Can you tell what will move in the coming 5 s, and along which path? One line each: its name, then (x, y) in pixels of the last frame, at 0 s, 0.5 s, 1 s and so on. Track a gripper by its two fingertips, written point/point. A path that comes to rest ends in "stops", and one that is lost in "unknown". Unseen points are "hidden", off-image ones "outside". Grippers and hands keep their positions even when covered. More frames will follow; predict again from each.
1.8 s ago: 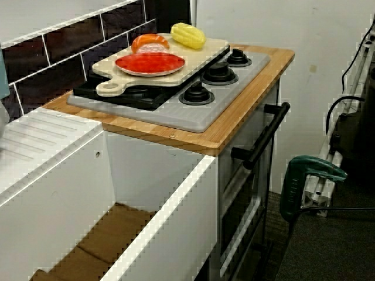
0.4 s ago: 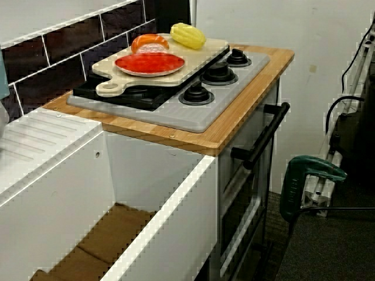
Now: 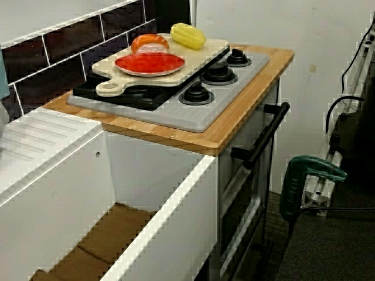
yellow toy corn cob: (188, 36) (188, 36) (188, 36) (188, 36) (188, 36) (188, 36) (188, 36) (188, 36) (188, 36) (188, 33) (187, 28)
black robot gripper: outside outside outside outside outside outside (172, 21)/(202, 20) (172, 25)/(200, 24) (171, 30)/(198, 27) (171, 30)/(197, 26) (171, 28)/(196, 21)

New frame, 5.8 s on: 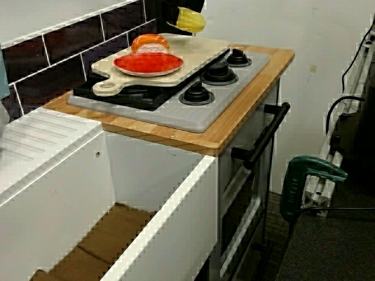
yellow toy corn cob: (186, 19) (174, 24) (162, 28) (154, 37) (148, 48) (145, 56) stops
black robot gripper: (171, 23)/(195, 13) (158, 28)/(182, 18) (145, 33)/(169, 23) (136, 42)/(159, 32) (132, 51)/(155, 41) (132, 53)/(156, 46) (140, 37)/(162, 30) (149, 21)/(168, 15) (151, 28)/(168, 20) (153, 34)/(167, 26) (154, 37)/(166, 28)

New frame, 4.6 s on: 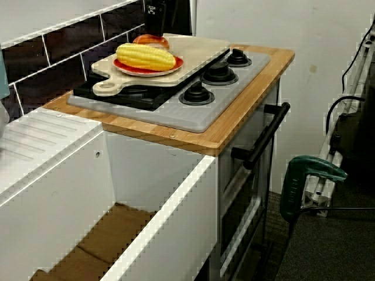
toy salmon sushi: (151, 45) (150, 45) (150, 45) (150, 46) (150, 45) (151, 45) (150, 45) (149, 45) (149, 44) (158, 29) (167, 13)
black robot gripper: (154, 36)/(167, 27) (154, 38)/(166, 29) (154, 39)/(165, 31) (154, 41)/(164, 32) (153, 41)/(163, 32) (151, 41)/(162, 33) (151, 43)/(161, 35) (150, 45)/(160, 37) (149, 48)/(159, 40) (157, 31)/(167, 24) (165, 15)/(174, 9)

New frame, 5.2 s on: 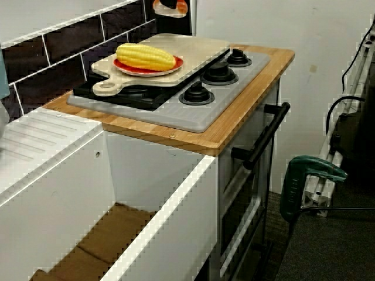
toy salmon sushi: (171, 7) (174, 16) (176, 24) (176, 31) (176, 35) stops
black robot gripper: (168, 8)/(177, 3) (171, 17)/(184, 12) (172, 24)/(186, 19) (171, 30)/(187, 25) (168, 33)/(185, 29) (160, 33)/(180, 30) (152, 33)/(174, 30) (145, 35)/(168, 32) (139, 45)/(161, 40) (135, 55)/(155, 48) (135, 59)/(155, 51)

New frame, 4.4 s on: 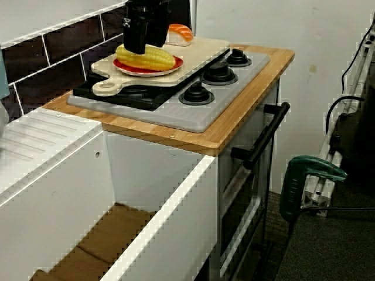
yellow toy corn cob: (146, 57) (146, 57) (145, 58) (145, 58) (147, 57) (147, 57) (147, 57) (148, 55) (150, 50) (153, 40) (157, 27)
black robot gripper: (135, 53)/(155, 47) (135, 59)/(155, 51) (135, 59)/(153, 51) (137, 56)/(153, 49) (139, 53)/(155, 47) (137, 57)/(154, 49) (134, 61)/(153, 51) (134, 59)/(154, 49) (137, 53)/(156, 44) (141, 43)/(159, 35) (145, 30)/(163, 22)

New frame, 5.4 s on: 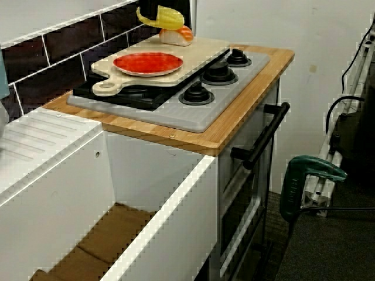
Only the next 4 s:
yellow toy corn cob: (161, 17) (156, 25) (154, 32) (155, 36) (156, 40) stops
black robot gripper: (148, 19)/(166, 12) (144, 27)/(163, 20) (142, 33)/(162, 26) (144, 36)/(165, 29) (145, 39)/(167, 33) (149, 35)/(171, 29) (153, 32)/(175, 25) (157, 29)/(179, 21) (161, 26)/(183, 17)

